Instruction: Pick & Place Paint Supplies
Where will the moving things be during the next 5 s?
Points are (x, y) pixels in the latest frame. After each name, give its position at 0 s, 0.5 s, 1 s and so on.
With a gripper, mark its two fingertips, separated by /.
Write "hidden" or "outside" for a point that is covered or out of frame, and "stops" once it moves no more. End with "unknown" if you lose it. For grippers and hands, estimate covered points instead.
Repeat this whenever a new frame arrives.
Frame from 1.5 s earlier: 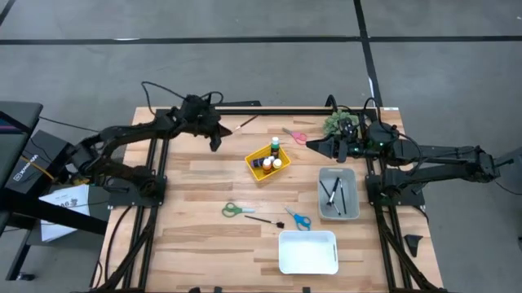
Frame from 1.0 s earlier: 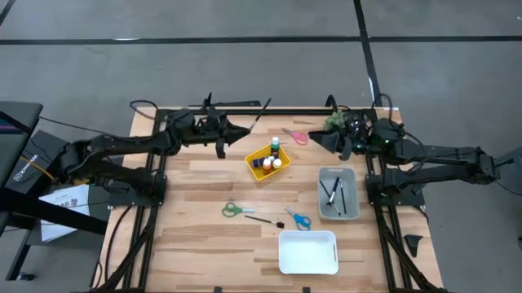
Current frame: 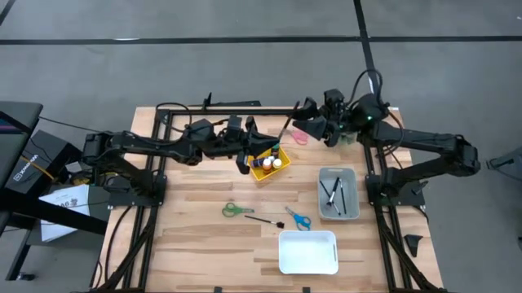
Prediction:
thin black paintbrush: (289, 120) (289, 119) (290, 119) (290, 118) (297, 129) (321, 166) (329, 189) (329, 195) stops
robot's left gripper: (279, 139)/(279, 139) (279, 140)/(279, 140) (279, 140)/(279, 140) (280, 141)/(280, 142) (279, 156)/(279, 160) (277, 157)/(278, 160) (277, 157)/(278, 160) (277, 157)/(278, 160) (277, 157)/(278, 160) (277, 158)/(278, 160) (270, 189)/(269, 191)
robot's right gripper: (293, 122)/(287, 114) (289, 121)/(283, 113) (289, 118)/(285, 113) (285, 114)/(285, 113) (292, 117)/(292, 116) (319, 172)/(320, 172) (331, 187)/(332, 187) (334, 192)/(335, 191) (330, 192)/(333, 190) (330, 194)/(332, 192) (321, 191)/(323, 189)

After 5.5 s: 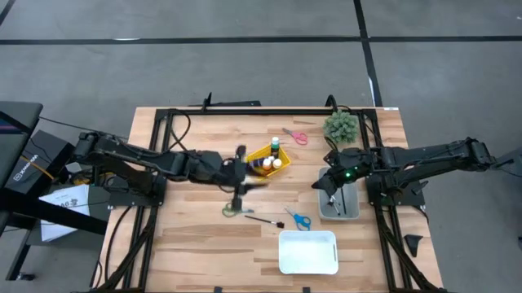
wide-tipped black paintbrush: (265, 221) (265, 221) (265, 221) (265, 221) (265, 221) (265, 221) (265, 221) (265, 221) (262, 221) (257, 216) (263, 208)
robot's left gripper: (269, 179)/(268, 185) (271, 161)/(270, 169) (278, 179)/(277, 185) (277, 195)/(276, 201) (276, 222)/(274, 227) (279, 223)/(277, 228) (275, 222)/(273, 227) (276, 223)/(273, 227) (272, 226)/(271, 227) (265, 222)/(265, 223) (267, 209)/(267, 209)
robot's right gripper: (312, 187)/(313, 185) (300, 167)/(300, 166) (310, 150)/(309, 148) (318, 149)/(315, 146) (319, 155)/(315, 154) (317, 157)/(313, 155) (314, 156)/(311, 155) (313, 157)/(311, 156) (314, 157)/(311, 156) (316, 159)/(313, 158) (317, 163)/(314, 161)

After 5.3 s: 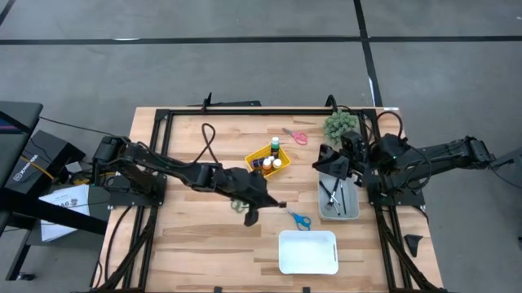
wide-tipped black paintbrush: (268, 203) (279, 198) (277, 201) (276, 201) (276, 199) (286, 198) (311, 196) (336, 193) (345, 191) (343, 195) (340, 195)
robot's left gripper: (276, 205)/(276, 205) (290, 194)/(290, 195) (286, 199)/(286, 199) (286, 196)/(286, 197) (286, 195)/(286, 196) (285, 196)/(285, 196) (286, 199)/(285, 200) (271, 219)/(271, 220) (248, 217)/(248, 218) (229, 218)/(229, 218) (221, 219)/(220, 219)
robot's right gripper: (317, 167)/(314, 165) (323, 169)/(320, 164) (305, 182)/(300, 171) (303, 198)/(293, 182) (293, 202)/(284, 187) (290, 199)/(285, 190) (291, 192)/(291, 191) (335, 185)/(335, 184) (337, 182)/(337, 182) (335, 185)/(336, 185) (340, 185)/(340, 185)

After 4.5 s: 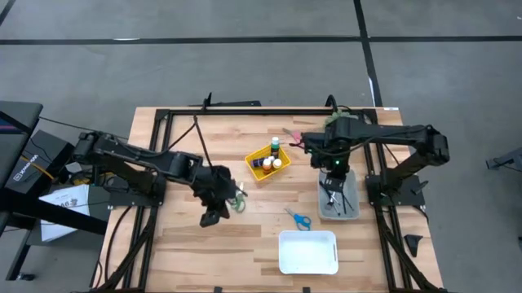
robot's left gripper: (229, 218)/(229, 218) (221, 219)/(220, 219) (216, 216)/(216, 216) (227, 208)/(227, 208) (236, 205)/(236, 205) (243, 221)/(243, 222) (241, 208)/(241, 208) (247, 198)/(247, 198) (246, 196)/(246, 196) (246, 205)/(247, 205) (241, 204)/(245, 204)
robot's right gripper: (335, 185)/(336, 185) (340, 185)/(340, 185) (336, 185)/(338, 182) (319, 170)/(321, 167) (327, 160)/(329, 157) (330, 164)/(331, 160) stops

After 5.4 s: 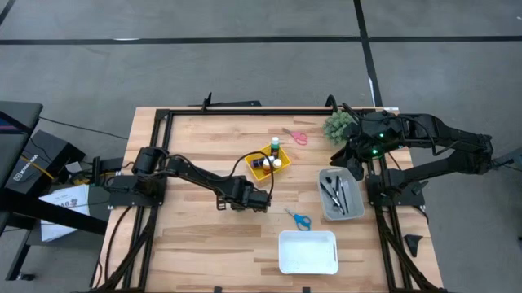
green scissors: hidden hidden hidden hidden hidden hidden (270, 195) (284, 195) (279, 196) (276, 200) (274, 202)
robot's left gripper: (244, 203)/(247, 202) (244, 203)/(246, 203) (244, 204)/(246, 204) (242, 204)/(244, 203) (241, 204)/(241, 204) (241, 208)/(241, 208) (269, 209)/(269, 209) (277, 207)/(277, 207) (270, 210)/(270, 210) (267, 211)/(267, 211) (265, 212)/(265, 212)
robot's right gripper: (330, 164)/(331, 159) (330, 164)/(331, 159) (330, 164)/(331, 159) (330, 164)/(331, 160) (330, 166)/(331, 162) (330, 166)/(331, 162) (323, 167)/(322, 162) (321, 174)/(317, 167) (303, 181)/(293, 168) (292, 196)/(280, 183) (288, 197)/(278, 187)

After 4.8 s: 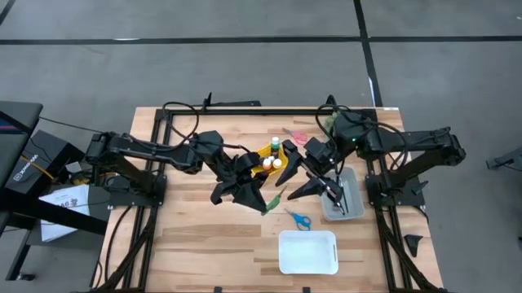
green scissors: (274, 202) (274, 203) (290, 205) (309, 208) (329, 210) (329, 220) (320, 221) (316, 233) (316, 250) hidden hidden
robot's left gripper: (265, 212)/(265, 212) (265, 212)/(265, 212) (264, 215)/(263, 215) (255, 223)/(253, 225) (248, 225)/(246, 228) (234, 228)/(233, 231) (207, 219)/(206, 223) (207, 193)/(207, 197) (215, 189)/(214, 192) stops
robot's right gripper: (289, 198)/(277, 186) (285, 194)/(281, 190) (285, 191)/(285, 191) (306, 199)/(306, 199) (321, 206)/(321, 206) (318, 214)/(318, 214) (309, 218)/(309, 218) (303, 224)/(303, 224) (306, 241)/(306, 241) (305, 247)/(305, 247) (305, 246)/(305, 246)

